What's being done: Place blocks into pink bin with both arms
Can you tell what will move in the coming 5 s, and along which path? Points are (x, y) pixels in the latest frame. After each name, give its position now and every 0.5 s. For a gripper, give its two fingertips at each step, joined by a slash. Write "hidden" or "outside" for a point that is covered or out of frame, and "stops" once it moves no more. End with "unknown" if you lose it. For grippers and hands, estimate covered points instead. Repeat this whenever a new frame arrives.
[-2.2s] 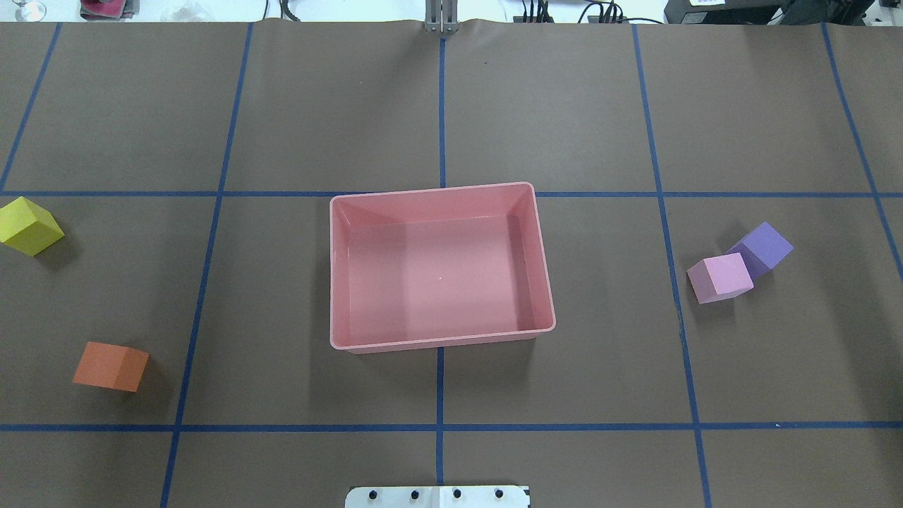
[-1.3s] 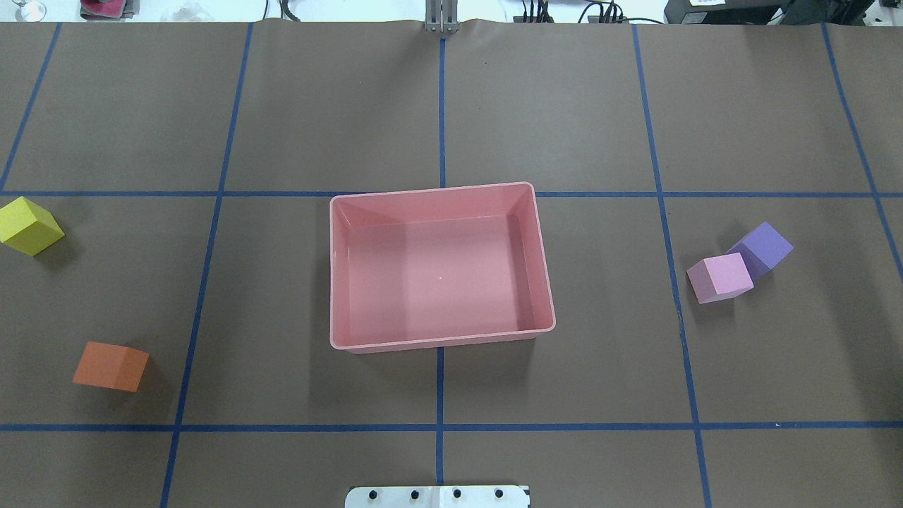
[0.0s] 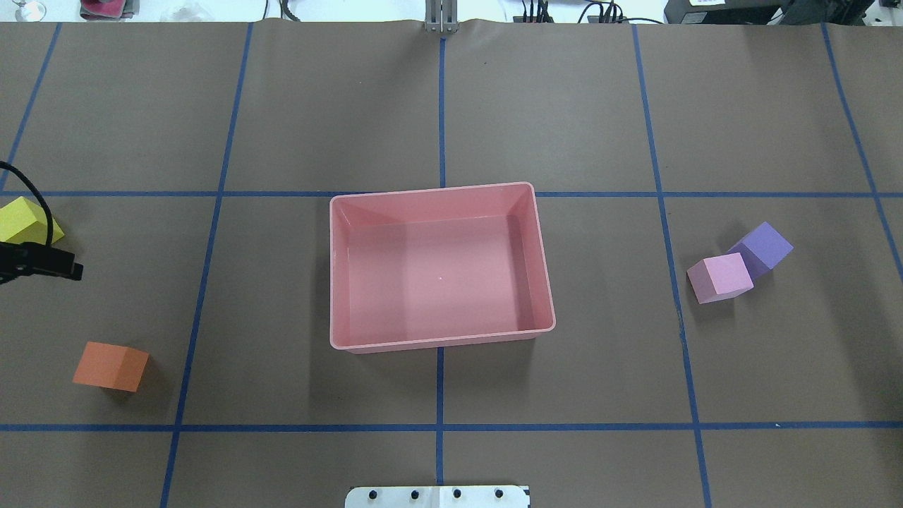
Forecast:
orange block: (111, 367) (111, 367) (111, 367) (111, 367) (111, 367) (121, 348) (134, 321) (209, 301) (299, 282) (380, 266) (394, 277)
robot's left gripper: (21, 274)/(81, 275) (65, 324)/(124, 328) (73, 342)/(131, 348) (75, 351)/(133, 358) (84, 363)/(139, 371) (95, 373)/(133, 378) (102, 335)/(143, 333) (199, 265)/(246, 256) (296, 251)/(342, 235) (361, 270)/(406, 254) (379, 281)/(424, 266)
robot's right gripper: outside outside outside outside outside outside outside (858, 192)/outside (773, 227)/(819, 212) (767, 248)/(807, 225) (772, 258)/(807, 230)

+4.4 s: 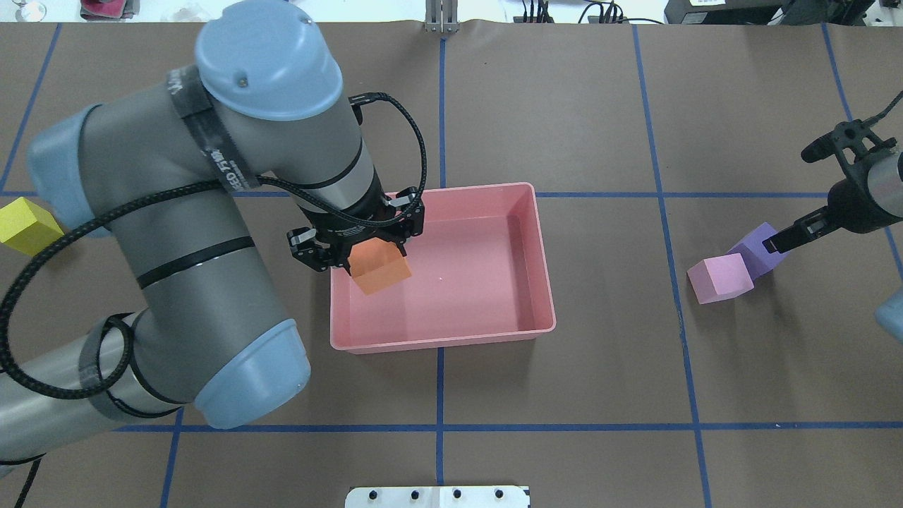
orange block: (378, 265) (392, 276) (406, 286) (432, 288) (436, 292) (422, 317) stops
purple block: (761, 250) (761, 250) (761, 250) (761, 250) (761, 249) (761, 248) (755, 241) (762, 196) (723, 170) (678, 151) (595, 192)
robot's left gripper: (354, 268)/(400, 252) (379, 281)/(424, 265) (383, 289)/(428, 273) (408, 291)/(450, 275) (422, 284)/(462, 270) (414, 284)/(475, 262) (403, 262)/(467, 241) (265, 208)/(336, 211) (88, 149)/(145, 175) (26, 131)/(66, 163) outside/(32, 182)
robot's right gripper: (766, 247)/(807, 225) (772, 257)/(808, 229) (761, 262)/(795, 234) (754, 262)/(788, 235) (748, 263)/(781, 236) (747, 259)/(770, 239) (744, 249)/(764, 232) (753, 190)/(776, 178) (737, 151)/(766, 142) (657, 147)/(692, 146) (569, 191)/(606, 189)

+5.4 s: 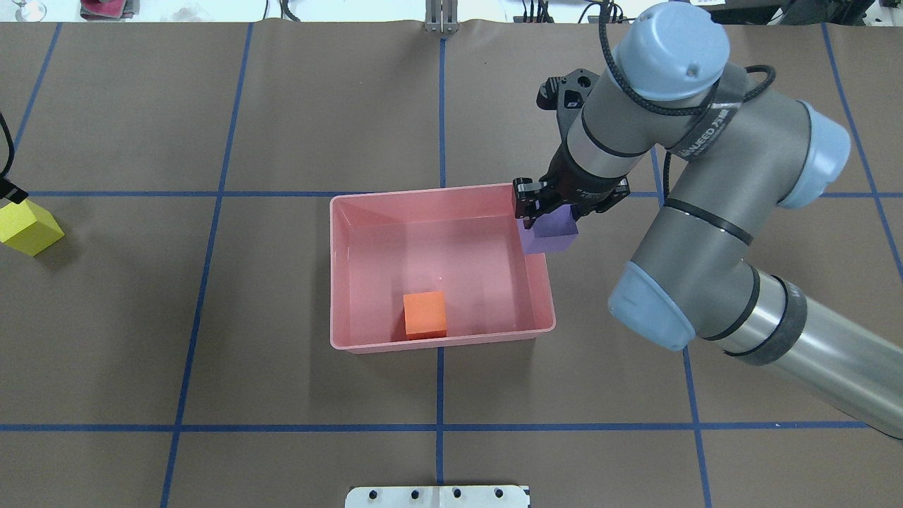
purple block: (547, 229) (508, 239) (500, 247) (496, 251) (493, 253) (487, 256) (480, 259) (473, 262) stops
robot's left gripper: outside/(23, 197) outside/(15, 209) outside/(13, 214) outside/(17, 215) outside/(20, 213) outside/(22, 215) (0, 204)/(36, 226) (7, 216)/(41, 239) (12, 222)/(46, 244) (21, 223)/(43, 238) (26, 218)/(51, 229)
robot's right gripper: (529, 223)/(567, 220) (488, 235)/(525, 232) (479, 246)/(515, 242) (473, 248)/(510, 245) (473, 249)/(509, 246) (463, 248)/(520, 244) (464, 248)/(522, 244) (464, 248)/(522, 244) (465, 249)/(523, 245) (464, 248)/(523, 243) (529, 210)/(589, 206)

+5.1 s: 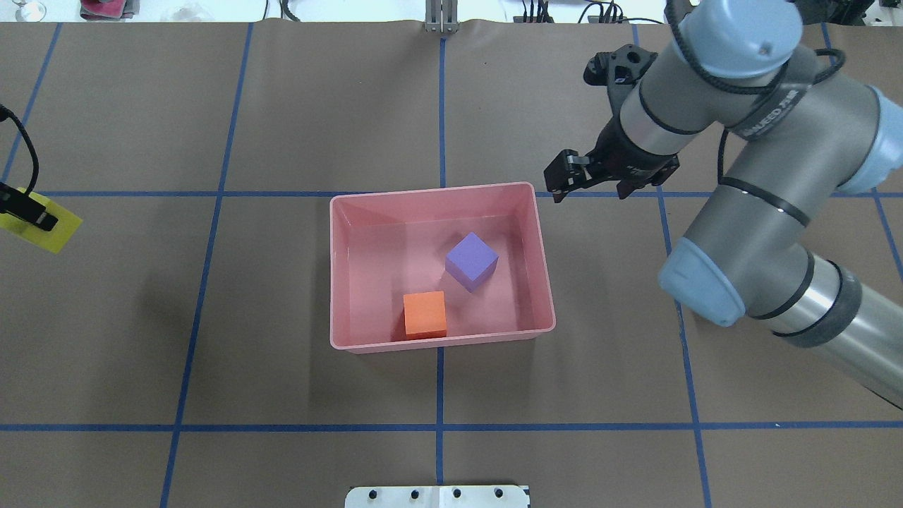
yellow block: (39, 222) (156, 234) (272, 247) (337, 261) (365, 276) (392, 290) (401, 298) (418, 308) (430, 307) stops
pink block: hidden hidden (720, 278) (720, 278) (720, 278) (720, 278) (718, 279) (713, 275) (700, 245) (683, 217) (588, 221)
robot's left gripper: (27, 213)/(53, 224) (95, 175)/(133, 174) (269, 225)/(310, 218) (340, 267)/(381, 261) (371, 279)/(412, 273) (375, 284)/(417, 278) (382, 291)/(423, 286) (382, 289)/(443, 283) (377, 288)/(445, 281) (329, 238)/(397, 241) (161, 175)/(223, 193)
robot's right gripper: (559, 199)/(617, 195) (662, 210)/(716, 194) (705, 236)/(756, 216) (719, 251)/(768, 234) (706, 273)/(754, 257) (698, 290)/(745, 274) (696, 291)/(739, 276) (698, 282)/(729, 272) (697, 258)/(728, 250) (655, 214)/(689, 210) (565, 217)/(604, 216)

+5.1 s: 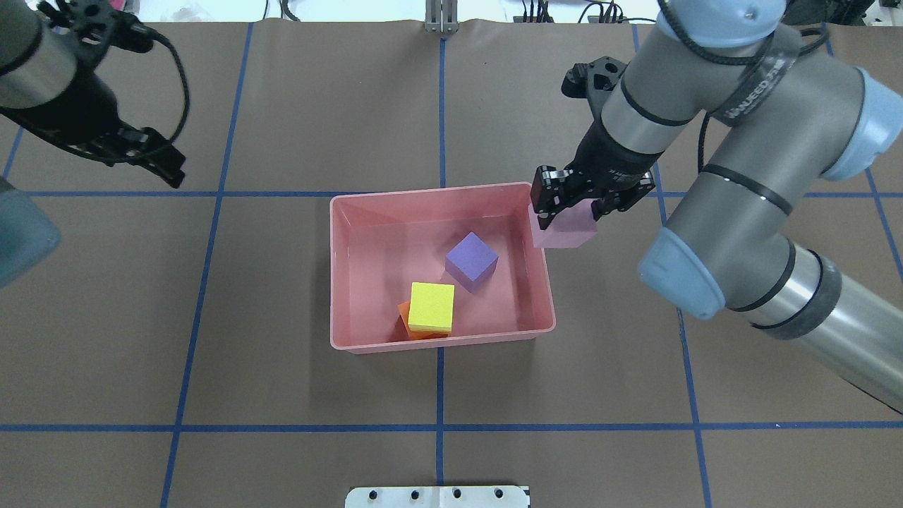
pink block: (563, 223) (479, 240) (427, 259) (379, 277) (374, 282) stops
robot's left gripper: (117, 161)/(177, 181) outside/(24, 146) outside outside outside outside outside outside outside stops
robot's right gripper: (542, 225)/(582, 224) (452, 243)/(492, 244) (419, 244)/(466, 244) (420, 228)/(481, 228) (540, 195)/(601, 202) (677, 145)/(737, 148) (862, 142)/outside outside outside outside outside

